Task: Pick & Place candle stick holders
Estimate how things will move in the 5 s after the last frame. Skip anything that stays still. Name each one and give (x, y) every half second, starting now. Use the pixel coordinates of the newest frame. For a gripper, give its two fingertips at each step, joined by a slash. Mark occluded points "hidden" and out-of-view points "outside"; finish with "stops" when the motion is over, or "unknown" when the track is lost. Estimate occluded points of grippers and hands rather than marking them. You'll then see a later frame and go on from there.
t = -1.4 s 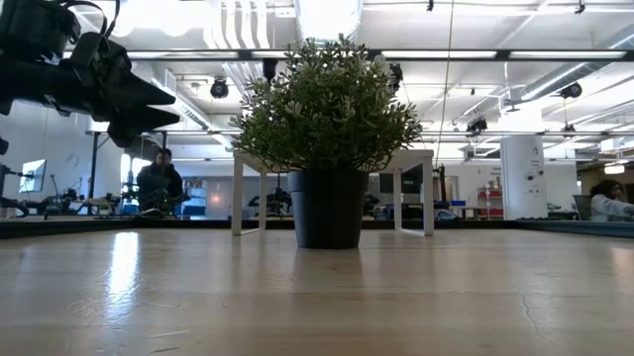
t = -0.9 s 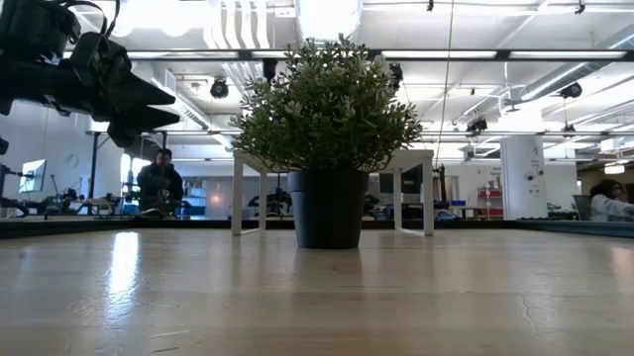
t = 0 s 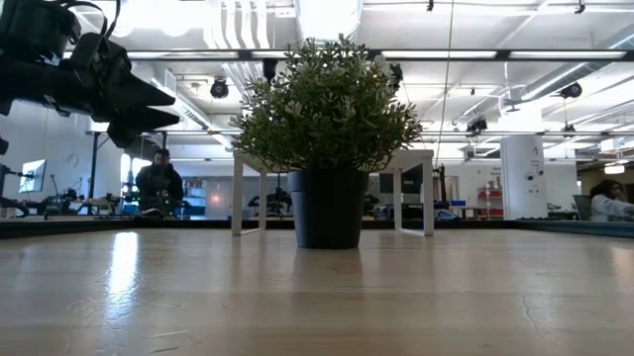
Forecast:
black candlestick holder: hidden hidden hidden (537, 69) (454, 64) (417, 79) (398, 99) (397, 102) stops
robot's right gripper: outside outside outside (606, 18)/(599, 29) (460, 19)/(460, 25) (417, 55)/(418, 58) (400, 70)/(401, 73) (396, 85)/(397, 88) (395, 93)/(396, 96) (397, 95)/(397, 98) (396, 100)/(396, 103)

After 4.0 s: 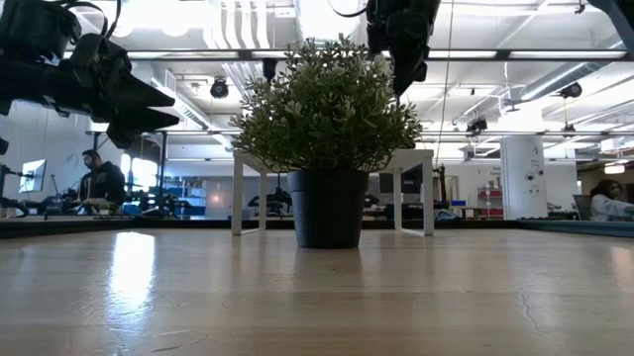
robot's right gripper: (395, 93)/(396, 96) (397, 95)/(397, 98) (396, 100)/(396, 103) (393, 97)/(395, 105) (389, 97)/(393, 108) (394, 84)/(398, 97) (428, 52)/(431, 70) (500, 27)/(493, 60) (493, 46)/(482, 63) (489, 65)/(489, 65) (536, 31)/(536, 31)

